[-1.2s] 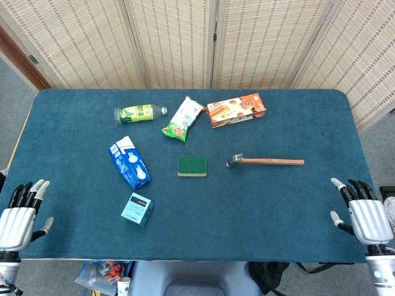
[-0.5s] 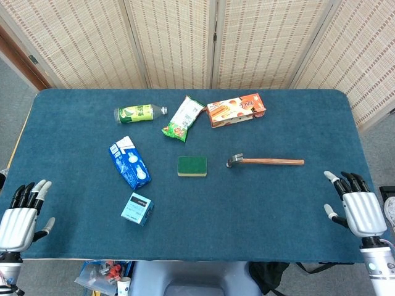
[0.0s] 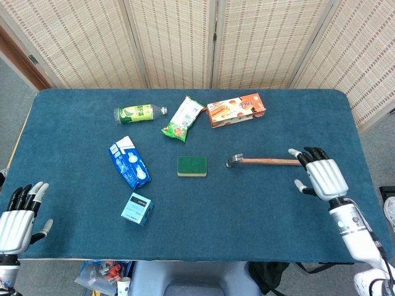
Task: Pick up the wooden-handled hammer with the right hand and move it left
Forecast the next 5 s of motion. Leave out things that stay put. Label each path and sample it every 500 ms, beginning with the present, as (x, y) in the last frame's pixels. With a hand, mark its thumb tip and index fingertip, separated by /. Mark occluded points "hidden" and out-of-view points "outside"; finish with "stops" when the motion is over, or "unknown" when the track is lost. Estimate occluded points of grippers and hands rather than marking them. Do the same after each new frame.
left robot hand: (51, 221)/(48, 184) (51, 222)/(47, 186) (49, 224)/(45, 188) (48, 225)/(43, 189) (47, 226)/(42, 190) (47, 227)/(42, 191) stops
right robot hand: (296, 181)/(289, 150) (273, 165)/(267, 145) (256, 164)/(249, 146) (250, 169)/(243, 152) (249, 169)/(243, 155) (249, 168)/(244, 156) (249, 166)/(245, 157) (250, 165)/(245, 157) (249, 165)/(245, 157) (250, 165)/(245, 157) (244, 164)/(239, 157)

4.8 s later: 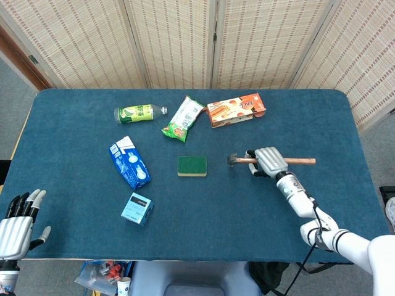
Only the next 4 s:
wooden-handled claw hammer: (269, 160) (252, 159) (238, 158) (234, 160) (234, 157) (235, 160) (256, 152) (257, 155) (258, 165)
right robot hand: (251, 165)/(246, 157) (235, 163)/(230, 155) (220, 162)/(216, 154) (217, 164)/(212, 157) (217, 160)/(213, 153) (218, 163)/(214, 156) (238, 154)/(235, 147) (241, 160)/(236, 153) (268, 162)/(267, 134)

